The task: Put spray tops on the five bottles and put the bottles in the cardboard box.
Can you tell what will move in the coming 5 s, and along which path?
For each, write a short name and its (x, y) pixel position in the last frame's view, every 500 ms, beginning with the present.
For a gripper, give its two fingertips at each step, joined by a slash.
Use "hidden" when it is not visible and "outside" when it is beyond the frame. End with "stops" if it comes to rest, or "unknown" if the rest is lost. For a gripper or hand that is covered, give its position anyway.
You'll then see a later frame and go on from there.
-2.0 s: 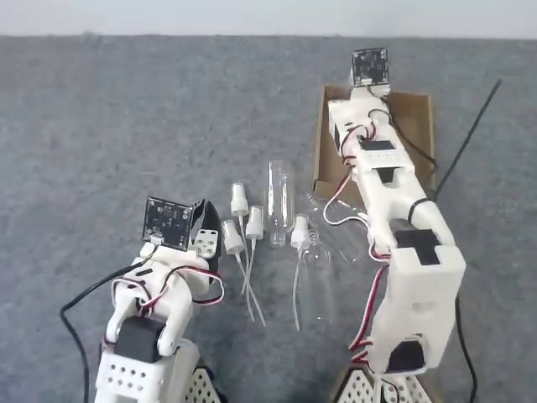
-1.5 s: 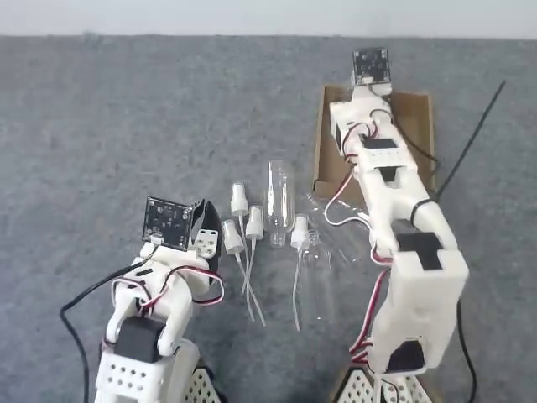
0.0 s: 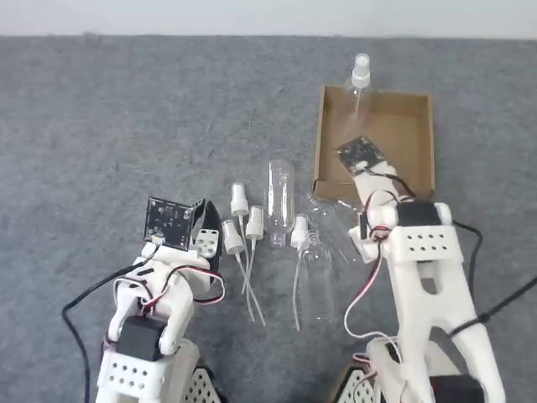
clear plastic bottle: (362, 225) (364, 225) (373, 225) (426, 237) (493, 259) hidden hidden hidden (527, 250) stops
white spray top with tube: (238, 255) (238, 255) (236, 255) (236, 256) (236, 256) (236, 256) (223, 257) (209, 258) (199, 259) (196, 258) (182, 256)
left gripper: (204, 199)/(210, 201) (204, 199)/(210, 201) (204, 199)/(210, 201) (203, 198)/(209, 200) (201, 196)/(208, 198) (222, 220)/(230, 222) (213, 227)/(222, 229) (204, 233)/(214, 236) (195, 236)/(207, 239) (188, 227)/(203, 230) (184, 233)/(203, 237)
right gripper: (352, 233)/(379, 218) (359, 235)/(384, 220) (369, 236)/(388, 224) (421, 245)/(442, 237) (488, 265)/(510, 262) outside outside outside (518, 261)/(535, 258) stops

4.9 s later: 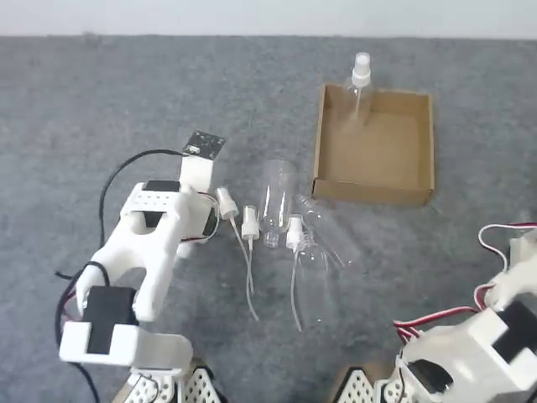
clear plastic bottle: (525, 249) (525, 249) (525, 249) (525, 249) (525, 249) (525, 249) (519, 246) (502, 242) (483, 238) (471, 234) (470, 232)
white spray top with tube: (182, 255) (181, 258) (181, 259) (180, 259) (178, 258) (177, 256) (178, 246) (180, 244) stops
left gripper: (185, 233)/(203, 237) (182, 233)/(204, 240) (180, 233)/(202, 241) (180, 236)/(196, 242) (180, 238)/(192, 243) (178, 235)/(190, 241) (175, 219)/(188, 222) stops
right gripper: (515, 259)/(535, 255) (515, 259)/(535, 255) (515, 259)/(535, 255) (515, 259)/(535, 255) (515, 259)/(535, 255) (515, 259)/(535, 255) (506, 251)/(533, 251) (495, 240)/(525, 242) (485, 228)/(516, 231) (473, 223)/(506, 225) (459, 225)/(495, 226)

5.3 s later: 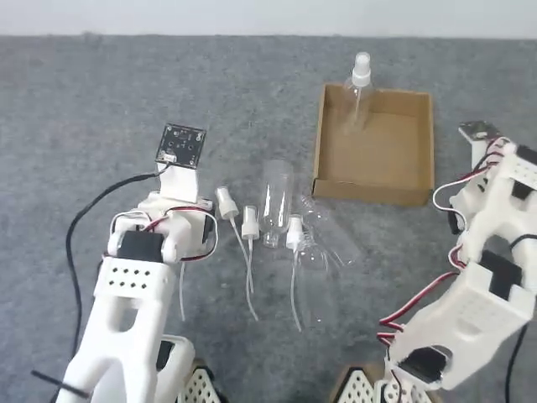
clear plastic bottle: (470, 230) (470, 227) hidden (299, 217) (280, 220) (258, 226) (262, 230) (263, 235) (263, 233) (262, 230) (262, 226)
white spray top with tube: (184, 245) (184, 247) (182, 220) (164, 154) (158, 120) (163, 111) (201, 138) (231, 176) (235, 180) (240, 184) (246, 184)
left gripper: (178, 219)/(190, 221) (178, 221)/(190, 222) (178, 188)/(192, 189) (149, 122)/(171, 119) (136, 88)/(161, 82) (138, 78)/(163, 71) (180, 102)/(204, 96) (211, 142)/(235, 139) (196, 136)/(223, 134) (180, 129)/(210, 129) (169, 129)/(202, 131)
right gripper: (451, 227)/(488, 227) (449, 227)/(482, 225) (430, 191)/(461, 186) (312, 205)/(345, 186) (248, 217)/(280, 192) (225, 228)/(257, 200) (227, 227)/(255, 196) (227, 230)/(255, 198) (228, 225)/(257, 195) (229, 220)/(259, 191) (232, 213)/(262, 186)

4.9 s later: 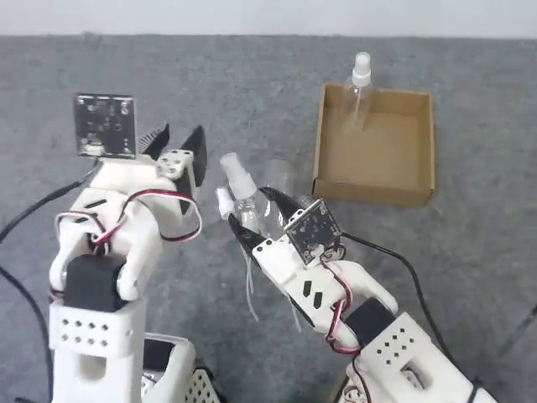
clear plastic bottle: (261, 228) (268, 216) (276, 203) (261, 195) (247, 186) (309, 153) (371, 121) (406, 103) (402, 109) (400, 113) (397, 114)
white spray top with tube: (243, 186) (255, 173) (268, 160) (253, 150) (237, 141) (309, 110) (381, 79) (422, 63) (417, 72) (415, 77) (411, 78)
left gripper: (167, 124)/(201, 125) (176, 150)/(208, 153) (185, 176)/(215, 181) (198, 185)/(235, 203) (211, 194)/(254, 225) (210, 195)/(244, 215) (210, 195)/(233, 206) (210, 196)/(227, 200) stops
right gripper: (230, 216)/(260, 188) (240, 201)/(272, 176) (249, 187)/(284, 165) (234, 180)/(269, 159) (218, 172)/(254, 154) (287, 134)/(324, 123) (356, 96)/(393, 92) (396, 75)/(432, 77) (393, 81)/(426, 84) (391, 86)/(424, 89) (387, 88)/(420, 91)

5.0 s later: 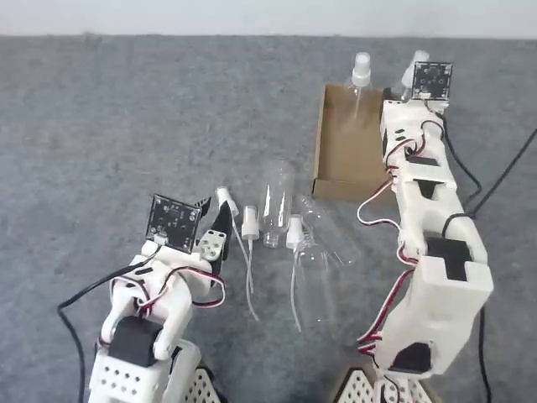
left gripper: (211, 197)/(227, 201) (211, 197)/(227, 201) (211, 197)/(227, 201) (211, 197)/(227, 201) (211, 197)/(227, 201) (211, 197)/(227, 201) (211, 197)/(227, 201) (178, 200)/(197, 201) (155, 203)/(175, 204) stops
right gripper: (387, 88)/(420, 91) (392, 88)/(425, 92) (391, 89)/(425, 92) (394, 85)/(430, 87) (400, 77)/(440, 80) (406, 70)/(449, 73) (403, 127)/(453, 127) (399, 199)/(463, 200) (362, 232)/(417, 219) (318, 243)/(358, 220) (310, 245)/(341, 225)

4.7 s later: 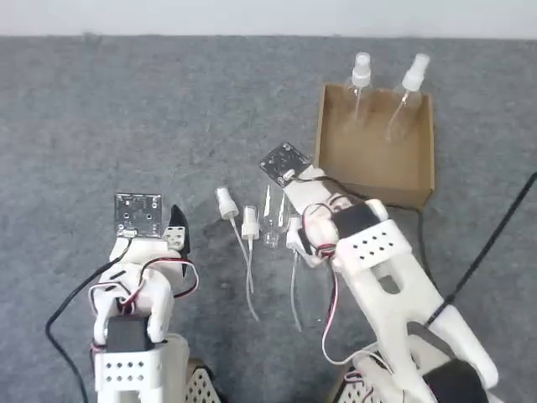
clear plastic bottle: hidden (327, 234) (329, 236) (377, 243) (444, 260) (481, 273) hidden hidden hidden hidden (472, 281)
left gripper: (154, 204)/(174, 205) (154, 204)/(174, 205) (154, 204)/(174, 205) (154, 204)/(174, 205) (164, 204)/(183, 205) (178, 207)/(196, 209) (183, 208)/(200, 210) (182, 205)/(200, 207) (182, 203)/(200, 205) (192, 201)/(212, 200) (201, 198)/(224, 195)
right gripper: (305, 245)/(342, 222) (313, 245)/(340, 227) (317, 247)/(341, 230) (365, 251)/(390, 240) (431, 264)/(457, 259) (467, 277)/(494, 274) (470, 277)/(497, 274) (471, 272)/(498, 269) (472, 267)/(498, 264) (465, 275)/(498, 272) (458, 282)/(497, 280)

